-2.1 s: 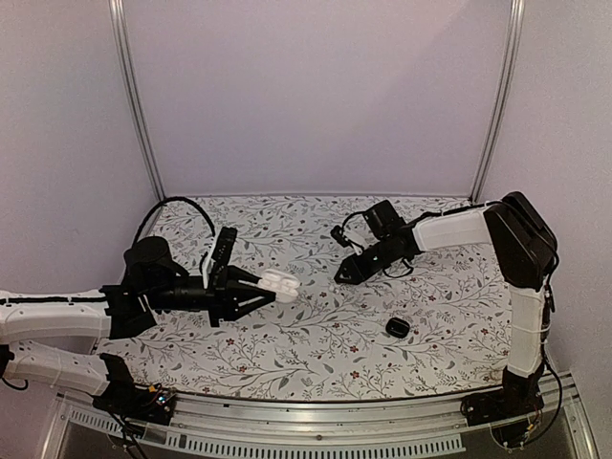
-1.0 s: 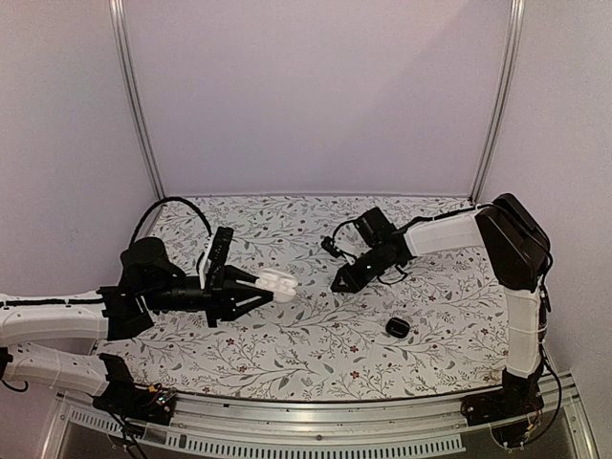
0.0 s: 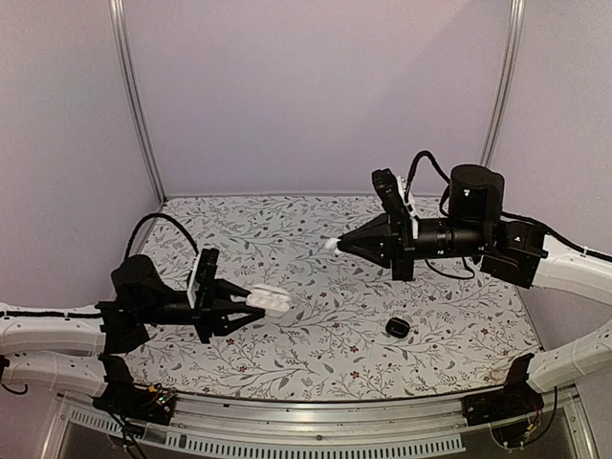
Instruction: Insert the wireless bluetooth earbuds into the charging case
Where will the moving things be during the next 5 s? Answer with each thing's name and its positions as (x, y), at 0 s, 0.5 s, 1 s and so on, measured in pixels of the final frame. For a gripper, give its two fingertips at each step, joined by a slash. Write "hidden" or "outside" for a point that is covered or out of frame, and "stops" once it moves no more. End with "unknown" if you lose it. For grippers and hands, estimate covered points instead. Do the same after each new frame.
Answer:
white earbud: (333, 245) (296, 279) (259, 312) (258, 309) (257, 306) (255, 302) (254, 299) (254, 301) stops
robot's left gripper: (264, 303)/(263, 312) (268, 311)/(267, 323) (269, 314)/(267, 326) (268, 314)/(266, 325) (268, 311)/(267, 322) (263, 302)/(263, 313) (263, 301)/(263, 312) (263, 305)/(262, 316) stops
robot's right gripper: (338, 245)/(338, 245) (284, 302)/(284, 302) (265, 312)/(265, 312) (266, 307)/(266, 307) (263, 303)/(263, 303) (261, 296)/(261, 296) (260, 296)/(260, 296) (259, 304)/(261, 295) (259, 311)/(261, 301) (260, 311)/(263, 298) (260, 304)/(263, 295)

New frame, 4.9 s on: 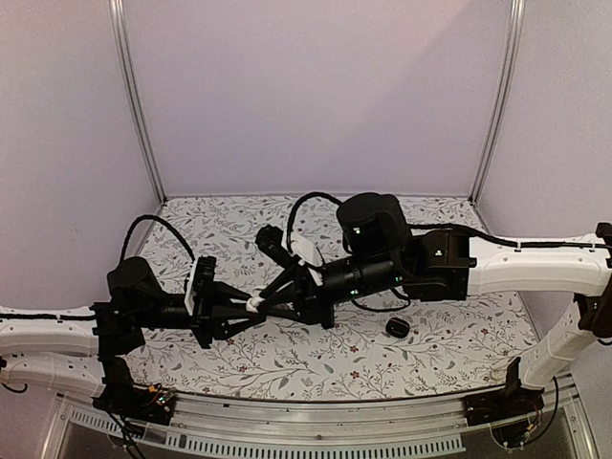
white earbud: (255, 303) (255, 302) (254, 301) (255, 302) (257, 303) (259, 300) (275, 278) (282, 302) (273, 305) (268, 307) (267, 309)
robot's right gripper: (260, 307)/(262, 296) (259, 301)/(260, 295) (260, 297)/(260, 296) (262, 297)/(262, 297) (263, 299)/(263, 299) (267, 295)/(267, 295) (280, 278)/(280, 278) (287, 303)/(287, 303) (276, 305)/(276, 305) (271, 308)/(271, 308) (270, 309)/(270, 309)

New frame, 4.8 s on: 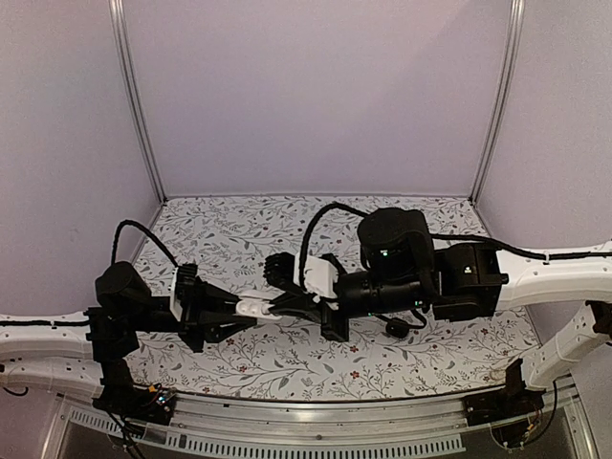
robot's right gripper: (271, 307)/(271, 307) (270, 313)/(270, 309) (272, 315)/(273, 297) (273, 308)/(273, 304) (271, 310)/(272, 309) (270, 312)/(270, 308) (280, 293)/(281, 282) (327, 254)/(332, 239) (403, 234)/(415, 233) (400, 233)/(411, 232) (400, 242)/(407, 241)

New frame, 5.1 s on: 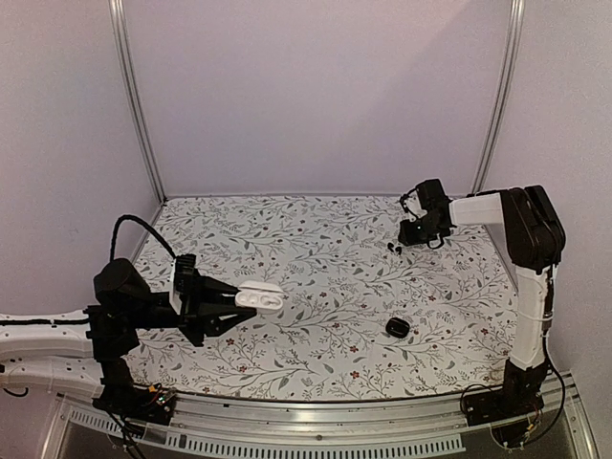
white earbud: (400, 241) (400, 241) (400, 241) (400, 241) (402, 235) (344, 252) (301, 322) (301, 331) (304, 328) (306, 320) (303, 315)
robot's right gripper: (401, 239)/(408, 237) (400, 240)/(407, 239) (403, 239)/(406, 238) (403, 239)/(404, 238) (404, 231)/(405, 231) (342, 250)/(343, 249) (301, 320)/(301, 319) (302, 332)/(302, 327) (298, 320)/(300, 309) (308, 317)/(313, 303) (301, 314)/(307, 302)

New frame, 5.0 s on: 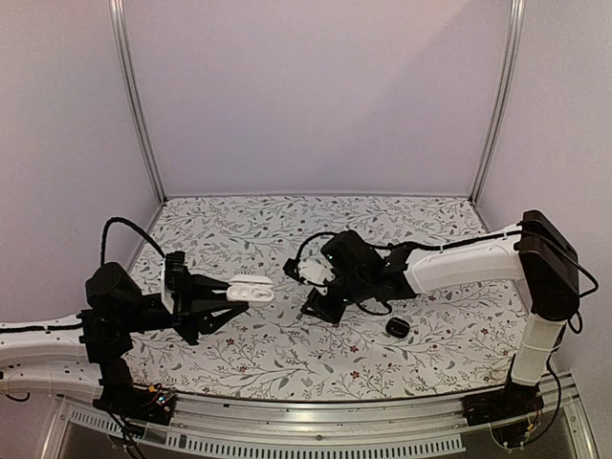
white earbud: (302, 315) (315, 318) (321, 320) stops
robot's right gripper: (303, 312)/(309, 301) (293, 318)/(302, 304) (305, 328)/(315, 313) (325, 321)/(334, 307) (321, 318)/(325, 310) (326, 312)/(331, 306) (330, 310)/(334, 306) (329, 317)/(333, 314) (323, 312)/(327, 308) (321, 314)/(325, 311) (318, 317)/(320, 315)

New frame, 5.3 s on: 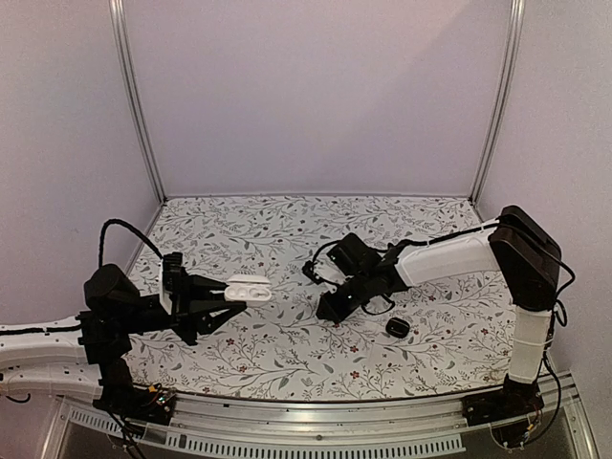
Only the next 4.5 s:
white charging case: (248, 289) (257, 299) (261, 286) (268, 293) (272, 298) (273, 300) (273, 300) (271, 301) (269, 289) (268, 271)
white earbud: (258, 294) (267, 303) (272, 290) (278, 298) (281, 302) hidden hidden hidden hidden (277, 269)
white earbud: (321, 320) (326, 269) (321, 253) (295, 279) (271, 298) (258, 302) (258, 301) (256, 303) (256, 288) (272, 235)
robot's left gripper: (243, 290)/(244, 302) (252, 301)/(252, 313) (256, 287)/(258, 298) (265, 295)/(266, 308) (269, 300)/(268, 312) (270, 302)/(269, 315) (269, 302)/(268, 315) (268, 303)/(267, 316) (265, 291)/(267, 303) (263, 271)/(267, 283)
robot's right gripper: (319, 315)/(321, 314) (329, 263)/(330, 262) (324, 249)/(324, 249) (303, 273)/(303, 273) (268, 295)/(268, 295) (262, 298)/(262, 298) (264, 293)/(264, 293) (261, 298)/(261, 298) (262, 286)/(262, 286) (275, 228)/(275, 228)

